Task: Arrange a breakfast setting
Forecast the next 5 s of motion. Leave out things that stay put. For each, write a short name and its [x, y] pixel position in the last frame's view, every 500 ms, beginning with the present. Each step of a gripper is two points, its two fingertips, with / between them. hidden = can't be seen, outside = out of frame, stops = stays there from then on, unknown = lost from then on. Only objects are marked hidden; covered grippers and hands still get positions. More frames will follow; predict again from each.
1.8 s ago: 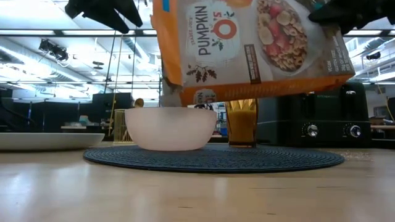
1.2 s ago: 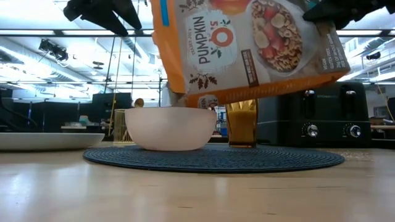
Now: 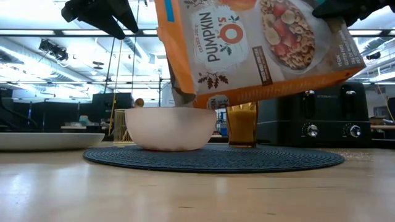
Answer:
orange Pumpkin O's cereal box: [258, 36] [260, 34] [258, 34] [250, 36] [247, 37] [246, 37] [248, 33] [246, 37] [247, 37] [247, 36] [250, 32]

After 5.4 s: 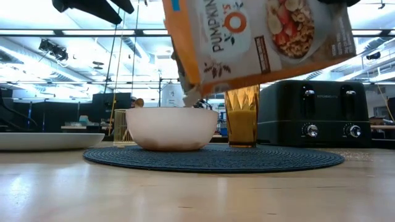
orange Pumpkin O's cereal box: [258, 23] [266, 19] [273, 16] [272, 11] [279, 6] [297, 3] hidden hidden hidden hidden hidden
left gripper: [120, 23]/[133, 12] outside [136, 55]/[142, 37] [138, 63]/[143, 40] [166, 56]/[175, 28] [208, 19]/[213, 7] outside outside outside outside outside
right gripper: [318, 0]/[320, 4] [326, 1]/[328, 6] [333, 2]/[334, 8] [337, 1]/[338, 6] [337, 0]/[338, 2] [322, 0]/[325, 0] outside outside outside outside outside

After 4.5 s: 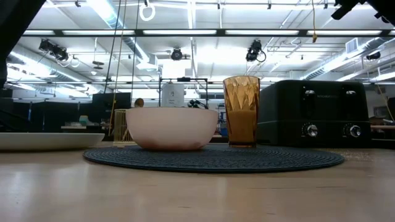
orange Pumpkin O's cereal box: hidden hidden hidden hidden hidden [118, 10] [110, 18] [99, 42] [87, 69] [82, 81] [81, 88]
left gripper: outside outside outside outside outside outside [86, 1]/[114, 5] [78, 32]/[106, 37] [68, 62]/[97, 65] [62, 78]/[90, 80] [58, 87]/[88, 89]
right gripper: outside outside [305, 0]/[323, 35] [304, 2]/[322, 38] [302, 4]/[321, 42] [301, 6]/[321, 45] [301, 9]/[320, 47] [303, 7]/[320, 49] [305, 6]/[322, 49] [302, 15]/[322, 54] [301, 18]/[321, 56]

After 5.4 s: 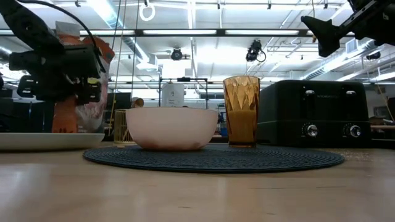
left gripper: [52, 94]/[88, 96] [59, 104]/[88, 107] [57, 99]/[84, 100] [55, 94]/[79, 94] [60, 89]/[77, 86] [105, 84]/[110, 83] [112, 118]/[117, 116] [118, 141]/[123, 139] [122, 149]/[127, 145] stops

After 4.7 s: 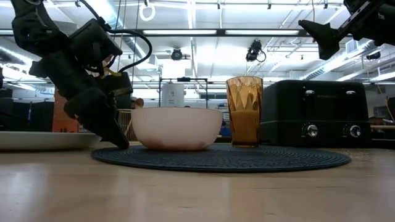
pale pink bowl: [177, 128] [177, 128] [179, 128] [180, 128] [180, 128] [180, 128] [180, 128] [180, 128] [180, 128] [180, 128] [199, 128]
left gripper: [124, 149]/[128, 146] [124, 149]/[128, 146] [131, 133]/[135, 130] [119, 105]/[124, 102] [163, 45]/[167, 40] [178, 52]/[181, 47] [178, 47]/[181, 43] [159, 57]/[162, 48] [118, 91]/[122, 88] [131, 116]/[134, 113] [134, 120]/[138, 117]
right gripper: [298, 22]/[321, 59] [298, 21]/[321, 59] [298, 21]/[321, 59] [298, 21]/[321, 59] [298, 20]/[321, 58] [299, 20]/[321, 58] [299, 20]/[321, 58] [299, 20]/[321, 58] [276, 20]/[308, 43] [263, 5]/[297, 20] [266, 31]/[280, 34]

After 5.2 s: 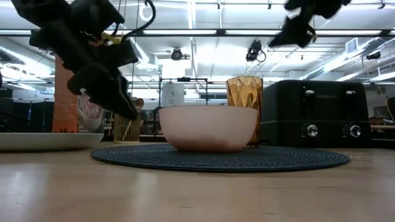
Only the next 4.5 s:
pale pink bowl: [208, 128] [212, 128] [220, 128] [220, 128] [220, 128] [220, 128] [222, 128] [225, 128] [222, 128] [217, 128]
white plate: [43, 141] [43, 141] [43, 141] [45, 136] [48, 128] [75, 126] [106, 125] [106, 141] [101, 145] [97, 145]
left gripper: [133, 120]/[138, 116] [159, 128]/[162, 126] [115, 123]/[120, 120] [69, 118]/[74, 115] [52, 121]/[57, 117] [33, 128]/[39, 121] [19, 134]/[27, 123] [22, 137]/[30, 129] [15, 123]/[25, 117] [5, 104]/[20, 99]
right gripper: [268, 46]/[272, 44] [286, 67]/[289, 70] [284, 67]/[287, 70] [277, 65]/[280, 67] [272, 62]/[276, 65] [272, 63]/[275, 66] [272, 65]/[276, 68] [285, 112]/[295, 114] [273, 100]/[282, 102] [254, 70]/[260, 72]

